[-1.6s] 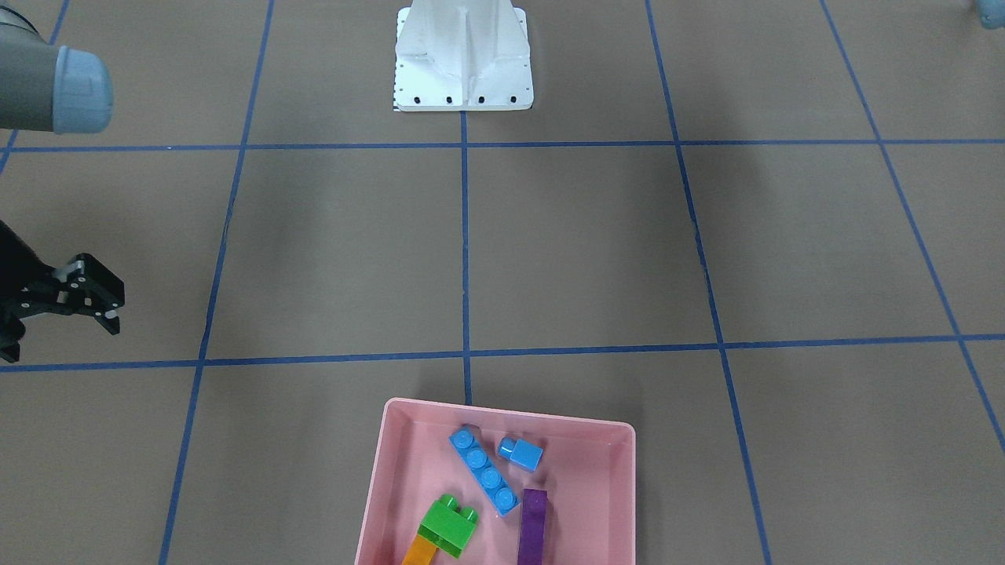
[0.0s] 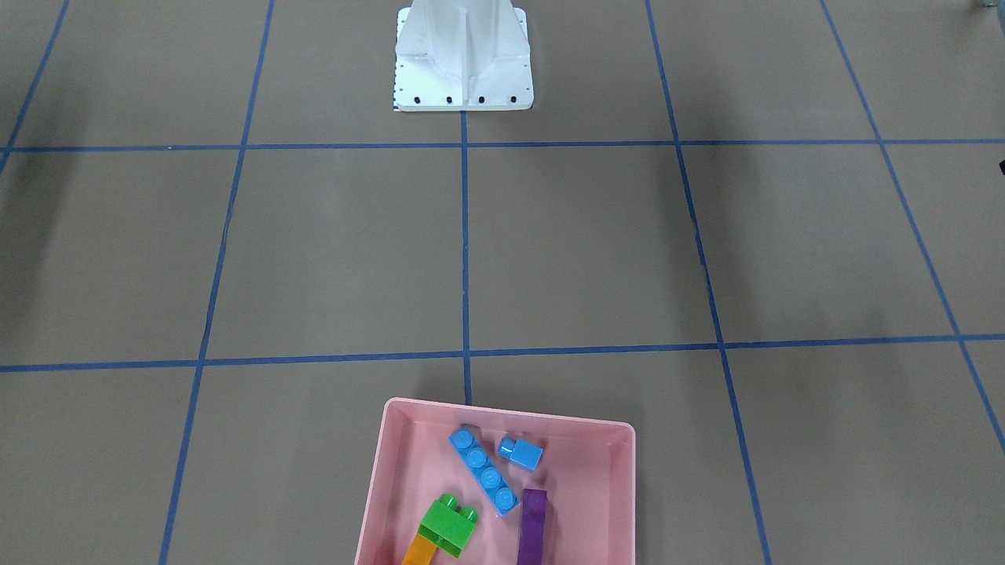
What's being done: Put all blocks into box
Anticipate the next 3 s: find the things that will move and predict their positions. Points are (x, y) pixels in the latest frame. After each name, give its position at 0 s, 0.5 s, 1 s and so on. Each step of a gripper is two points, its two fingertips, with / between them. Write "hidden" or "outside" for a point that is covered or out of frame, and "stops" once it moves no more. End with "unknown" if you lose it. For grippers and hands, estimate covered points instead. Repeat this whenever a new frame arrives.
robot's left gripper: outside/(1003, 172) outside outside outside outside stops

